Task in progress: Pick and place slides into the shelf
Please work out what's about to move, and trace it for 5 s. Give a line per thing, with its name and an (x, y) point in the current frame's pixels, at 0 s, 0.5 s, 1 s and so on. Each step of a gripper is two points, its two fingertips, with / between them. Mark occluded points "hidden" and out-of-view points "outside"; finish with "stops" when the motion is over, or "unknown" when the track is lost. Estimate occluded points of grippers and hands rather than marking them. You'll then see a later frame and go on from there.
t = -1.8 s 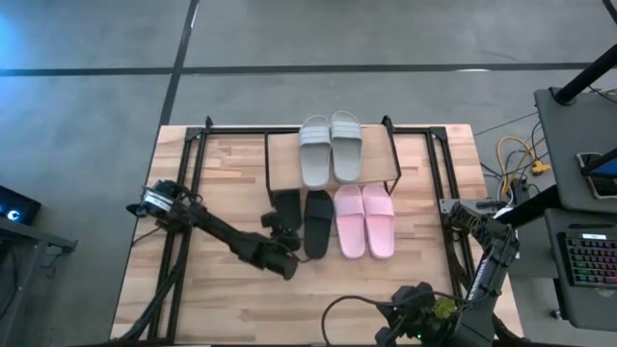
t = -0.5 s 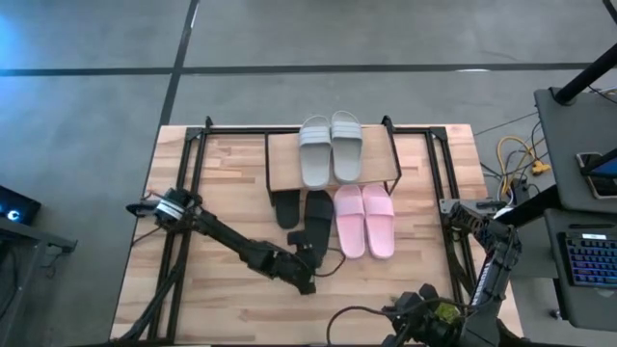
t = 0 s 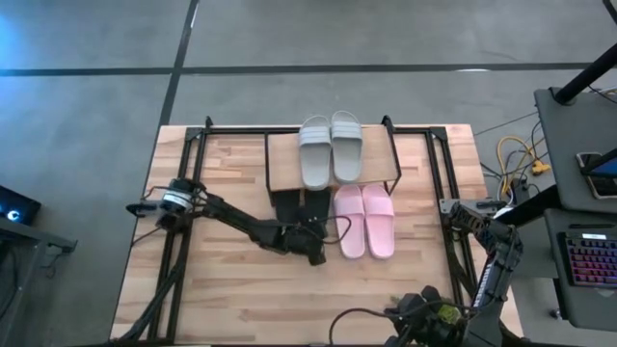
pink slide sandal: (350, 221) (350, 221) (350, 217) (348, 198) (347, 196) (347, 196) (347, 195) (346, 192) (345, 189) stops
pink slide sandal: (379, 221) (379, 221) (379, 221) (379, 221) (379, 221) (379, 221) (378, 218) (376, 205) (373, 192) (371, 185) (371, 184)
robot's left gripper: (326, 230)/(326, 230) (344, 275)/(344, 275) (357, 263)/(357, 263) (356, 227)/(356, 227) (344, 275)/(344, 275) (304, 277)/(304, 277) (298, 272)/(298, 272) (297, 270)/(297, 270) stops
robot's right gripper: (386, 311)/(386, 311) (387, 312)/(387, 311) (388, 313)/(388, 313) (389, 314)/(389, 313) (402, 311)/(402, 311) (399, 276)/(400, 275) (391, 260)/(391, 260) (387, 239)/(387, 239) (383, 223)/(384, 222) (381, 212)/(381, 212) (369, 235)/(369, 235)

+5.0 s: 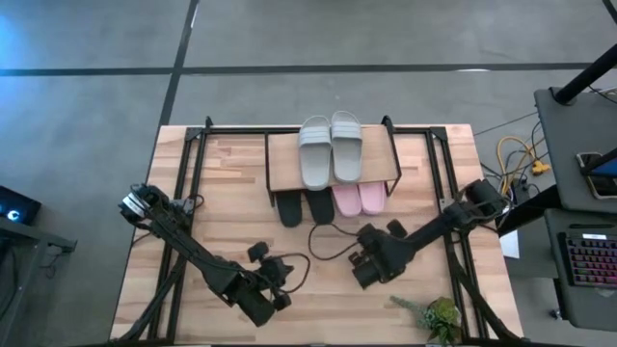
robot's left gripper: (295, 268)/(295, 268) (267, 249)/(267, 249) (264, 238)/(264, 238) (272, 225)/(272, 225) (279, 226)/(279, 226) (285, 223)/(285, 223) (283, 219)/(283, 219) (273, 242)/(273, 242) (270, 241)/(270, 241) (268, 239)/(268, 239) (284, 232)/(284, 232)
robot's right gripper: (369, 235)/(369, 235) (357, 232)/(357, 232) (354, 212)/(354, 212) (334, 225)/(334, 225) (325, 226)/(325, 226) (319, 226)/(319, 226) (320, 225)/(320, 225) (320, 217)/(320, 217) (315, 212)/(315, 212) (306, 223)/(306, 223) (309, 217)/(309, 216)

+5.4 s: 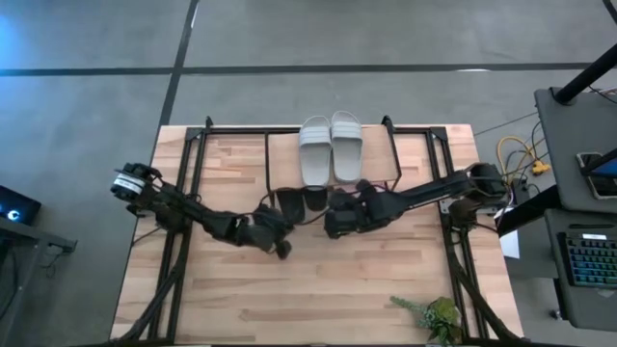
black slide sandal: (289, 193) (289, 188) (288, 184) stops
robot's left gripper: (294, 226)/(294, 226) (299, 228)/(299, 228) (293, 215)/(293, 215) (291, 212)/(291, 212) (293, 223)/(293, 223) (290, 225)/(290, 225) (290, 225)/(290, 225) (290, 225)/(290, 225) (290, 225)/(290, 225) (303, 227)/(303, 227) (290, 188)/(290, 188)
robot's right gripper: (337, 204)/(337, 204) (348, 199)/(348, 198) (349, 200)/(349, 200) (350, 200)/(350, 200) (370, 207)/(370, 207) (375, 220)/(376, 220) (371, 208)/(372, 208) (353, 212)/(353, 211) (345, 209)/(345, 209) (350, 235)/(350, 235) (393, 178)/(393, 178)

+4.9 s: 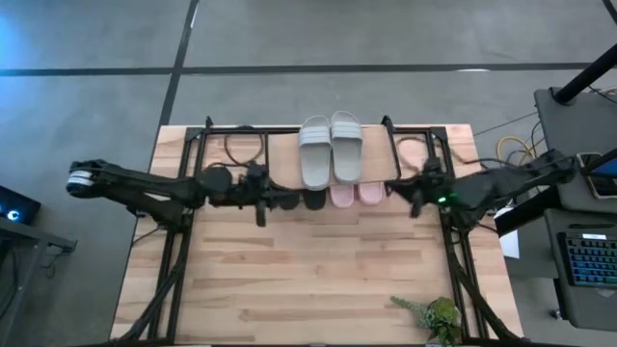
robot's left gripper: (295, 192)/(295, 192) (279, 209)/(279, 209) (266, 187)/(266, 187) (254, 195)/(254, 195) (253, 206)/(253, 206) (244, 203)/(244, 203) stops
robot's right gripper: (382, 185)/(382, 185) (399, 209)/(399, 209) (389, 200)/(389, 199) (386, 205)/(386, 205) stops

